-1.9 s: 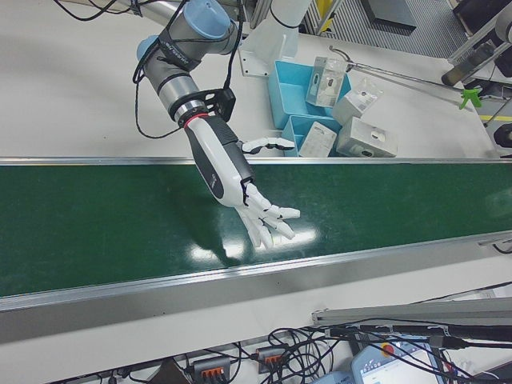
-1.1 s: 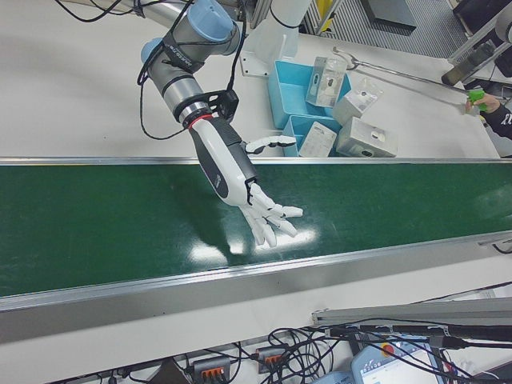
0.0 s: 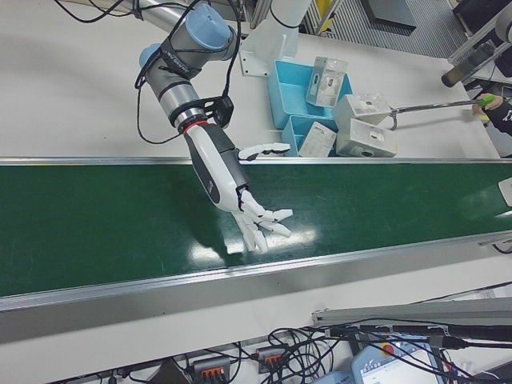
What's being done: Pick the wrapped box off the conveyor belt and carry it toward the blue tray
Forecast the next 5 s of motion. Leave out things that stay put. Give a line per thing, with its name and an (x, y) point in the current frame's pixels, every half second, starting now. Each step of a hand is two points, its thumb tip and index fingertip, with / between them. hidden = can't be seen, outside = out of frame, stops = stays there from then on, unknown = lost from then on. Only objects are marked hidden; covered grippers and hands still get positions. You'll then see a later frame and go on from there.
wrapped white box with black camera picture: (510, 191) (509, 190) (508, 189) (504, 188) (499, 187) (493, 187) (487, 187) (481, 187) (476, 187) (469, 188) (458, 189)
small white carton: (362, 111) (417, 102) (472, 92) (460, 124) (435, 150) stops
white carton with grey print: (366, 140) (366, 140) (366, 140) (366, 140) (375, 134) (389, 123) (403, 112) (449, 101) (478, 101) (429, 121) (426, 122)
metal reacher tool with green handle: (428, 107) (459, 108) (490, 109) (477, 115) (461, 118) (463, 116) (466, 114) (481, 112) (478, 104) (425, 80) (413, 82)
white five-fingered robot hand: (290, 147)/(292, 213) (288, 132)/(292, 203) (286, 117)/(293, 194) (292, 123)/(297, 198) (296, 132)/(300, 206) (295, 132)/(298, 210) (293, 133)/(297, 214) (293, 134)/(296, 214) (292, 134)/(296, 214) (290, 134)/(294, 216) (289, 136)/(292, 218)
human hand: (482, 98)/(474, 110) outside outside (506, 112)/(500, 123) (505, 115)/(499, 126) (503, 121)/(497, 132) (501, 126)/(495, 137) outside outside (490, 98)/(479, 104) (478, 101)/(470, 107)

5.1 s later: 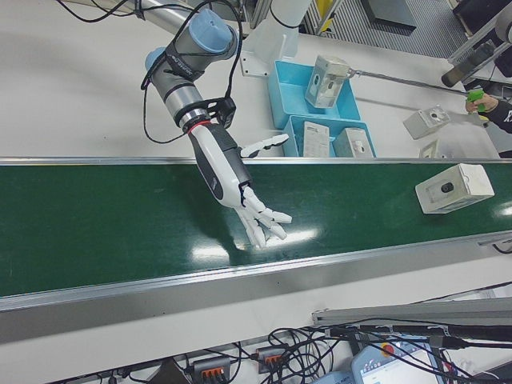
wrapped white box with black camera picture: (454, 189) (446, 189) (436, 189) (427, 190) (417, 190) (407, 190) (397, 191) (387, 191) (373, 192) (360, 192) (348, 193)
shiny plastic-wrapped carton: (328, 81) (424, 69) (446, 109) (463, 142) (457, 140) (452, 137) stops
white carton with text label: (316, 142) (316, 142) (316, 142) (316, 142) (316, 142) (316, 142) (315, 143) (314, 143) (319, 148) (323, 152) (326, 154)
metal reacher tool with green handle: (410, 82) (471, 78) (471, 84) (468, 90) (448, 97) (428, 103) (413, 108) (403, 110) (410, 113) (412, 118) (408, 127)
white five-fingered robot hand: (288, 137)/(291, 219) (290, 138)/(294, 216) (290, 138)/(294, 215) (291, 139)/(294, 215) (292, 141)/(295, 216) (293, 142)/(297, 218) (293, 144)/(296, 220) (291, 146)/(294, 222) (290, 149)/(291, 224) (288, 151)/(289, 226) (287, 152)/(288, 228)
human hand: (474, 102)/(467, 108) (501, 104)/(495, 114) (503, 101)/(497, 111) (504, 99)/(496, 107) (497, 98)/(490, 100) (490, 98)/(484, 93) (487, 93)/(480, 85) (486, 84)/(478, 76) (498, 83)/(491, 75) (499, 90)/(493, 82) (490, 103)/(483, 94)

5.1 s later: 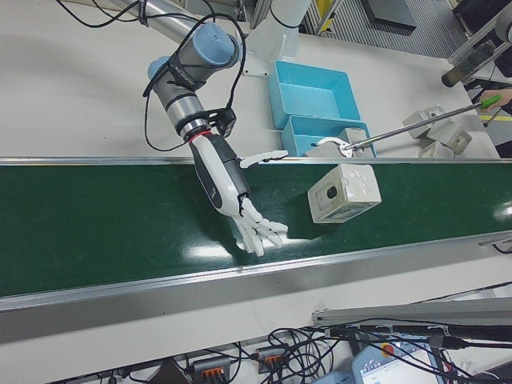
wrapped white box with black camera picture: (345, 193) (336, 193) (322, 194) (308, 194) (298, 193) (289, 192) (301, 177) (350, 139) (399, 101) (375, 115) (346, 131)
white carton with text label: (327, 154) (346, 131) (397, 134) (455, 143) (472, 148) (478, 151) (483, 151) (487, 146) (490, 141) stops
metal reacher tool with green handle: (407, 129) (425, 110) (454, 113) (487, 123) (466, 111) (430, 93) (408, 82) stops
white five-fingered robot hand: (287, 153)/(287, 229) (286, 156)/(285, 230) (285, 158)/(285, 232) (285, 160)/(284, 233) (281, 162)/(286, 229) (275, 165)/(288, 223) (289, 154)/(308, 204) (335, 121)/(358, 164) (380, 87)/(409, 123) (388, 78)/(415, 123) (393, 71)/(418, 125)
human hand: (488, 106)/(481, 98) (495, 102)/(486, 95) outside outside outside outside (486, 130)/(477, 128) (492, 125)/(482, 123) (497, 120)/(488, 117) stops

